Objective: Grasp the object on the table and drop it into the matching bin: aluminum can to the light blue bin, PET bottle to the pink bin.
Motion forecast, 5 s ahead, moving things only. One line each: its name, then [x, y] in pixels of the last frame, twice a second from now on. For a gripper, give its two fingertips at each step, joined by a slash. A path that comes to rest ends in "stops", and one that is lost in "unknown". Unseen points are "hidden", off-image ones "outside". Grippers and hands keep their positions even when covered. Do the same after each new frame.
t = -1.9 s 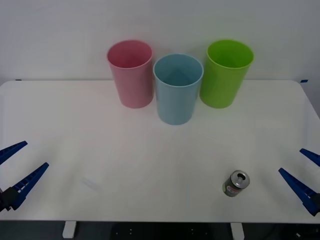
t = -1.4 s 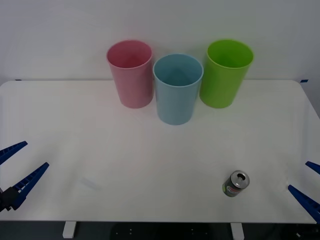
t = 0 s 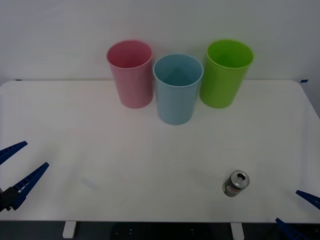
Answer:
black aluminum soda can: [236, 184] [236, 184] [236, 184] [236, 184] [236, 184] [236, 184] [237, 183] [238, 182] [240, 177] [244, 169] [248, 156]
robot's right gripper: [280, 219]/[299, 194] [266, 219]/[283, 194] [250, 211]/[268, 186] [234, 203]/[254, 181] [224, 195]/[244, 174] [219, 189]/[240, 169] [221, 186]/[237, 171] [228, 179]/[230, 178] [228, 175]/[230, 174] [234, 167]/[235, 165] [236, 154]/[237, 152]

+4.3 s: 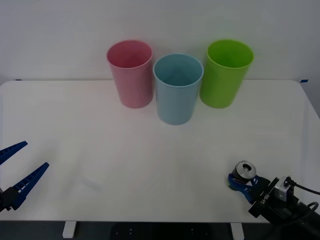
black aluminum soda can: [242, 175] [246, 162] [250, 149] [256, 129] [253, 100] [238, 74] [219, 52] [199, 41] [185, 38] [182, 37] hidden
robot's right gripper: [231, 171]/[232, 169] [237, 159]/[238, 158] [236, 146]/[237, 144] [243, 129]/[244, 127] [240, 96]/[241, 95] [225, 69]/[227, 68] [207, 46]/[208, 45] [188, 38]/[190, 37] [175, 34]/[176, 34] [173, 34]/[174, 33] [163, 37]/[183, 29]

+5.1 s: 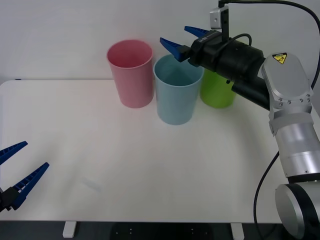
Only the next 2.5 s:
robot's right gripper: [162, 38]/[184, 28] [170, 44]/[192, 33] [190, 65]/[212, 50] [214, 104]/[236, 81] [237, 137]/[261, 112] [259, 167]/[281, 141]

